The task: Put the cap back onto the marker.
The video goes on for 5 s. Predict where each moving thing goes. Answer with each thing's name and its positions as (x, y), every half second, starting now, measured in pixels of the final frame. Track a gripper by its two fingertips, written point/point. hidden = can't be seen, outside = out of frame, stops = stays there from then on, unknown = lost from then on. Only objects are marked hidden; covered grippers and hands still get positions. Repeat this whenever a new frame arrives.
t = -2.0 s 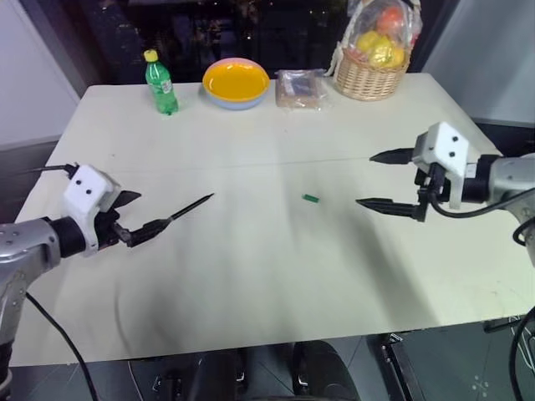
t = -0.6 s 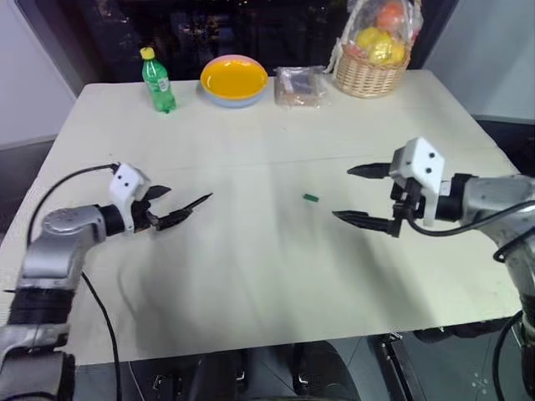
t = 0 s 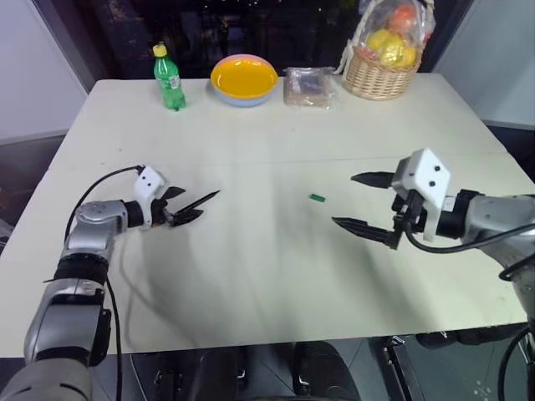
black marker: (187, 209) (187, 203) (192, 204) (195, 195) (195, 195) (196, 196) (203, 200) (228, 190) (252, 191) (257, 190) (261, 191)
green marker cap: (313, 198) (313, 198) (313, 198) (313, 198) (313, 198) (311, 197) (311, 200) (324, 190) (317, 185) (310, 188) (308, 187)
left gripper: (186, 190)/(204, 211) (189, 197)/(194, 204) (195, 202)/(198, 206) (197, 193)/(200, 198) (197, 194)/(200, 199) (197, 195)/(201, 200) (205, 199)/(208, 204) (230, 187)/(232, 193) (253, 188)/(254, 195) (259, 187)/(260, 194) (262, 188)/(263, 194)
right gripper: (350, 178)/(331, 218) (351, 177)/(332, 217) (344, 176)/(326, 213) (332, 179)/(316, 207) (317, 188)/(304, 211) (311, 193)/(306, 203) (312, 198)/(309, 203) (323, 186)/(322, 193) (316, 180)/(316, 189) (309, 185)/(309, 193) (307, 183)/(307, 191)

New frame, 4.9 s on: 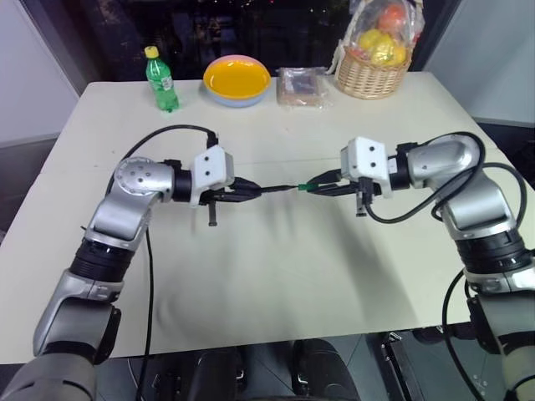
black marker: (261, 190) (262, 191) (263, 192) (265, 194) (265, 196) (262, 198) (260, 202) (253, 205) (236, 203) (191, 200) (162, 211)
green marker cap: (308, 187) (308, 188) (305, 189) (301, 192) (298, 194) (293, 194) (281, 192) (262, 196) (236, 191) (186, 181) (157, 185)
left gripper: (262, 188)/(262, 194) (263, 189)/(264, 195) (264, 189)/(265, 195) (266, 191)/(266, 197) (266, 194)/(267, 200) (265, 196)/(265, 203) (267, 199)/(268, 208) (271, 205)/(274, 212) (246, 202)/(248, 210) (198, 204)/(202, 210) (169, 216)/(173, 221)
right gripper: (307, 183)/(307, 191) (307, 184)/(307, 192) (304, 185)/(304, 194) (301, 188)/(301, 197) (298, 189)/(298, 199) (294, 189)/(293, 199) (278, 186)/(278, 197) (264, 194)/(267, 208) (273, 195)/(279, 230) (273, 203)/(279, 247) (269, 209)/(270, 254)

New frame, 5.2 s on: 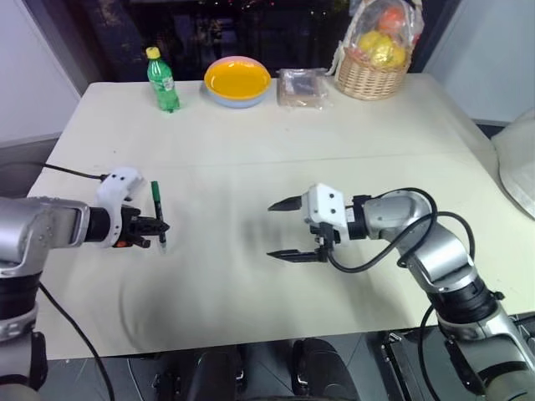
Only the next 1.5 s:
black marker: (160, 220) (168, 219) (171, 220) (175, 222)
green marker cap: (155, 191) (169, 192) (175, 195) (181, 199)
left gripper: (166, 223)/(170, 227) (155, 213)/(169, 221) (137, 203)/(164, 216) (120, 192)/(158, 211)
right gripper: (267, 209)/(267, 254) (269, 201)/(267, 245) (270, 191)/(268, 236) (272, 182)/(269, 226)

